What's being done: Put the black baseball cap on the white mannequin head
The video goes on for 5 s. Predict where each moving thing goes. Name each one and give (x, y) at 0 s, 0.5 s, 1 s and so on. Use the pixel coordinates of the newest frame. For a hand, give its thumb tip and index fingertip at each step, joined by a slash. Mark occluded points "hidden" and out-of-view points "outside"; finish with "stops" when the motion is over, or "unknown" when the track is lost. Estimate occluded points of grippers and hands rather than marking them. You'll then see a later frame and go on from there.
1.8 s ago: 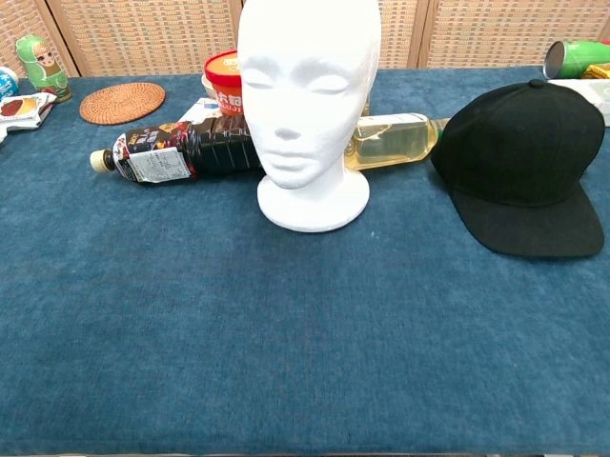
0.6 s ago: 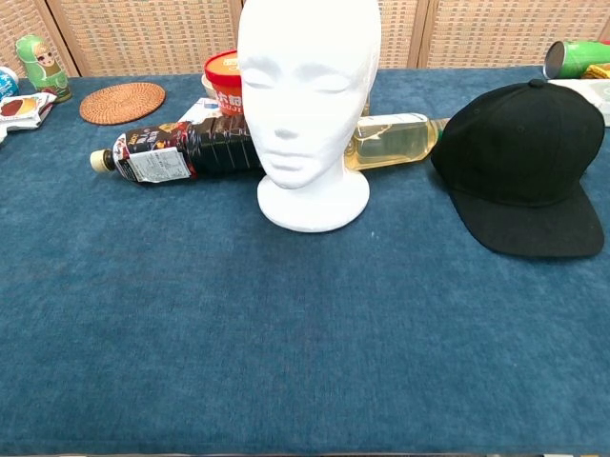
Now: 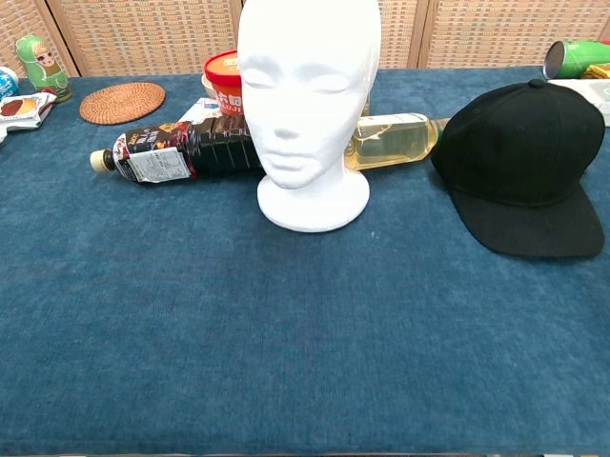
black baseball cap: (521, 166) (521, 166) (521, 166) (521, 166) (519, 162) (509, 151) (497, 125) (498, 101) (498, 92) (520, 92) (524, 75)
five-fingered robot hand: outside (579, 241)/(606, 209) (567, 255)/(590, 227) (556, 263)/(579, 239) (548, 255)/(572, 235) (543, 233)/(561, 216) (530, 188)/(547, 174) (512, 149)/(534, 131) (498, 121)/(518, 103) (513, 95)/(530, 72) (541, 52)/(560, 31)

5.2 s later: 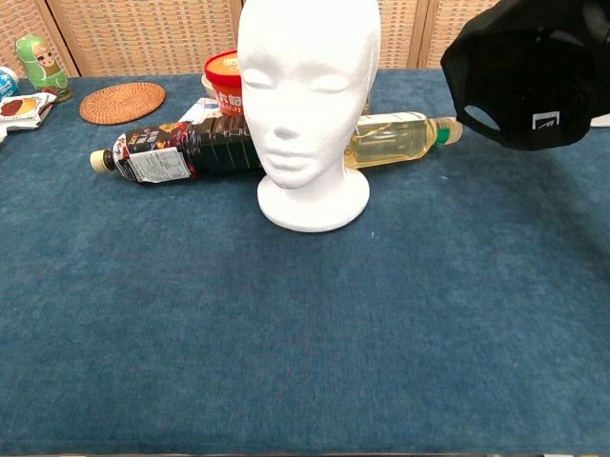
black baseball cap: (526, 69) (532, 0) (481, 0) (391, 0) (334, 0) (330, 0) (335, 0) (321, 0) (315, 0) (315, 8) (315, 10)
five-fingered robot hand: (552, 35)/(572, 14) outside outside outside outside outside outside (310, 10)/(335, 0) (317, 29)/(341, 0) (349, 53)/(390, 0) (459, 38)/(505, 0)

